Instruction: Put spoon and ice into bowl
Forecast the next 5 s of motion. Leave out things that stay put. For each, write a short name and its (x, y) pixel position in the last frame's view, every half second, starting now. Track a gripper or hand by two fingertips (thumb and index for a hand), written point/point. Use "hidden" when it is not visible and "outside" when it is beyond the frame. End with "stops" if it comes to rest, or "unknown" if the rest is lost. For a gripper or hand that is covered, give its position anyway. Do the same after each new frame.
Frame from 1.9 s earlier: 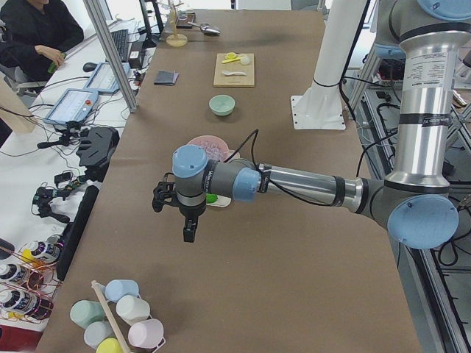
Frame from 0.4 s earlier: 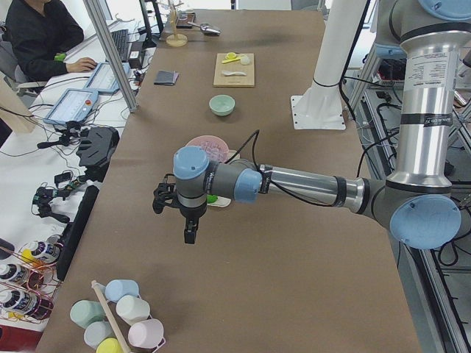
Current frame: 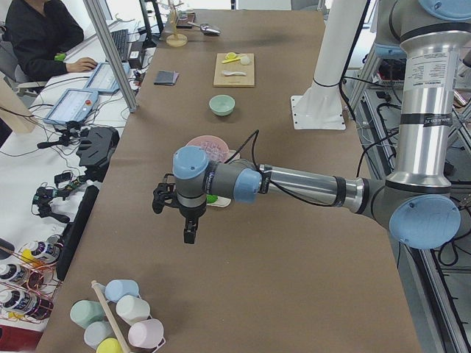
hand on the left: (90, 62)/(97, 64) (89, 62)/(97, 64) (89, 62)/(96, 64) (89, 62)/(97, 64) (90, 62)/(97, 64) (75, 56)/(81, 60) (66, 51)/(71, 57) (68, 51)/(73, 57) (70, 51)/(75, 57) (65, 49)/(70, 55) (56, 47)/(61, 52)
hand on the right: outside outside (110, 30)/(116, 29) (91, 33)/(96, 35) (71, 36)/(76, 41) outside outside outside outside outside (42, 32)/(40, 38)
robot's left gripper: (192, 240)/(196, 216) (190, 240)/(195, 215) (190, 239)/(195, 214) (189, 237)/(194, 213) (183, 227)/(189, 203) (169, 185)/(182, 165) (178, 158)/(191, 143) (185, 150)/(192, 134) (192, 154)/(198, 140) (196, 160)/(200, 151) (200, 162)/(203, 152)

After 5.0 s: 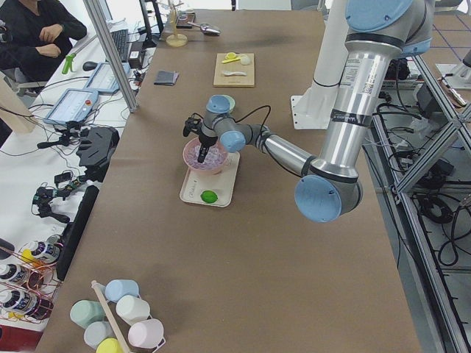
clear ice cube: (200, 165) (200, 165) (200, 165) (200, 165) (200, 165) (200, 164) (199, 162) (199, 161) (195, 147) (191, 130) (187, 113)
hand on the right: (42, 32)/(40, 38) (48, 21)/(46, 23) (54, 10)/(51, 9) (58, 4)/(54, 0) stops
robot's left gripper: (200, 162)/(203, 153) (200, 163)/(204, 154) (200, 164)/(204, 155) (200, 164)/(203, 156) (200, 166)/(203, 157) (199, 166)/(202, 158) (200, 165)/(202, 159) (199, 162)/(201, 157) (193, 147)/(194, 143) (186, 129)/(188, 125) (186, 114)/(188, 109)
robot's right gripper: (235, 11)/(234, 6) (235, 11)/(234, 6) (235, 11)/(234, 6) (235, 11)/(234, 6) (235, 11)/(234, 5) (235, 11)/(234, 5) (235, 10)/(234, 5) (234, 10)/(233, 5) (233, 9)/(231, 2) (231, 15)/(229, 8) (227, 32)/(227, 26)

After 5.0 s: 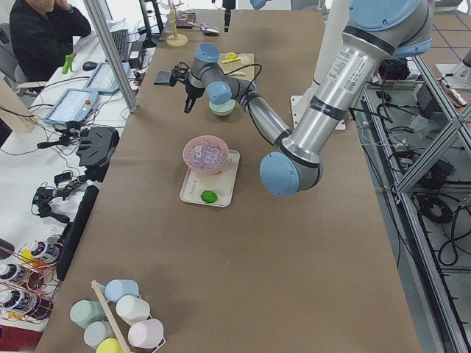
clear ice cube: (187, 112) (194, 106) (201, 101) (208, 96) (208, 99) (210, 100) (216, 101) (221, 103) (221, 108) (221, 110) hidden
robot's left gripper: (187, 112)/(188, 108) (201, 97)/(202, 93) (206, 94)/(206, 90) (208, 98)/(208, 93) (207, 100)/(207, 96) (207, 101)/(207, 96) (211, 101)/(212, 97) (220, 102)/(220, 98) (220, 104)/(222, 91) (201, 105)/(207, 92) (170, 125)/(182, 112)
robot's right gripper: (227, 33)/(227, 28) (229, 52)/(230, 46) (235, 68)/(236, 61) (237, 75)/(238, 68) (235, 78)/(236, 71) (235, 76)/(235, 74) (232, 72)/(232, 70) (228, 70)/(229, 69) (226, 71)/(227, 69) (224, 72)/(224, 71) (224, 83)/(224, 81)

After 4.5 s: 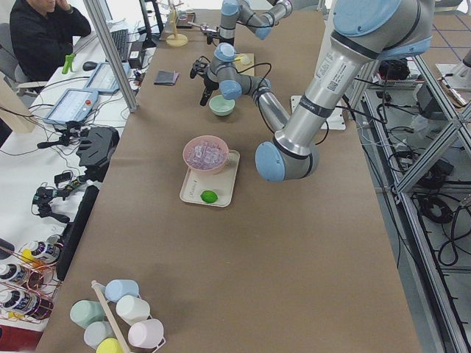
robot's left gripper: (204, 104)/(209, 91) (173, 123)/(184, 110) (151, 142)/(166, 128) (149, 147)/(164, 132) (146, 156)/(160, 140) (147, 179)/(159, 159) (150, 199)/(163, 178) (156, 223)/(166, 199) (164, 235)/(173, 210) (174, 244)/(181, 218) (184, 252)/(190, 226)
robot's right gripper: (224, 72)/(224, 70) (224, 82)/(224, 80) (223, 98)/(224, 96) (224, 103)/(226, 98) (225, 92)/(227, 82) (229, 51)/(227, 44) (223, 30)/(223, 22) (223, 24)/(224, 16) (225, 15)/(228, 8) (231, 11)/(233, 5) (233, 10)/(235, 4)

